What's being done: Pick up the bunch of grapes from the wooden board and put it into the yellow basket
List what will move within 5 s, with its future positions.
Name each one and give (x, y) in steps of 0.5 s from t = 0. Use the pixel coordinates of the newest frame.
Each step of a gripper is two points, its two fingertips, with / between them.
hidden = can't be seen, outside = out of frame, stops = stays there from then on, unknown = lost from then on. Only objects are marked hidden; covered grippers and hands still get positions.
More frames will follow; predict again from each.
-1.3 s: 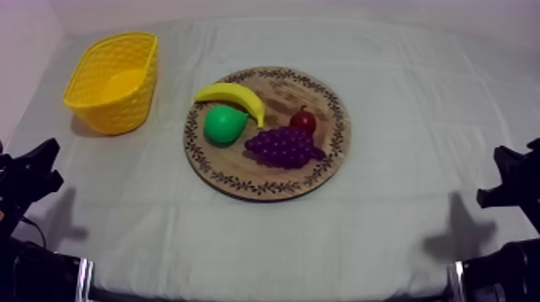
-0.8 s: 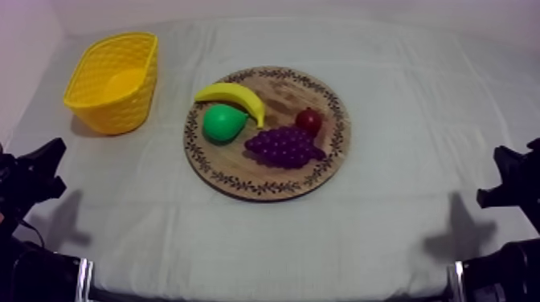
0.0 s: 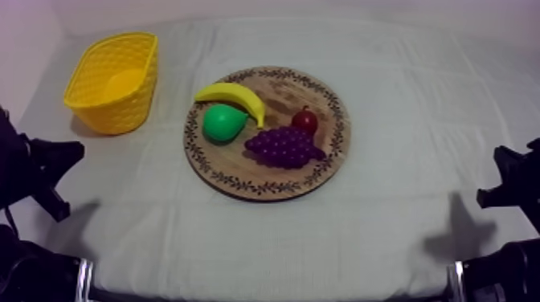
purple grape bunch: (285, 148) (285, 148) (285, 148) (285, 148) (285, 148) (285, 148) (285, 148) (285, 148) (286, 147) (289, 144) (283, 126)
robot's left gripper: (79, 156)/(79, 156) (95, 120)/(95, 120) (162, 107)/(162, 107) (241, 110)/(241, 110) (274, 111)/(275, 114) (267, 104)/(278, 138) (267, 124)/(278, 164) (276, 128)/(287, 167) (275, 129)/(286, 165) (276, 131)/(289, 164) (264, 107)/(279, 142)

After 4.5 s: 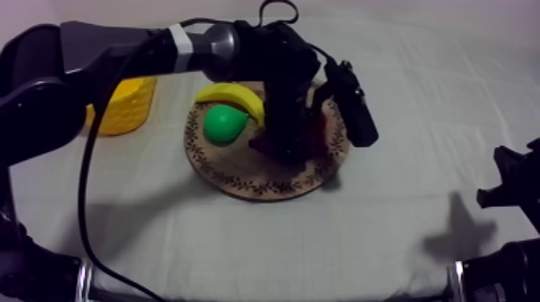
purple grape bunch: (289, 144) (283, 126) (253, 85) (199, 40) (113, 24) (87, 36) (103, 63) (119, 89) (123, 93) stops
robot's left gripper: (276, 131)/(289, 164) (264, 107)/(279, 142) (234, 70)/(254, 105) (180, 36)/(204, 57) (96, 28)/(122, 35) (69, 42)/(96, 43) (83, 64)/(112, 67) (86, 69)/(123, 72) (89, 54)/(108, 55) (59, 53)/(70, 53) (44, 84)/(45, 84)

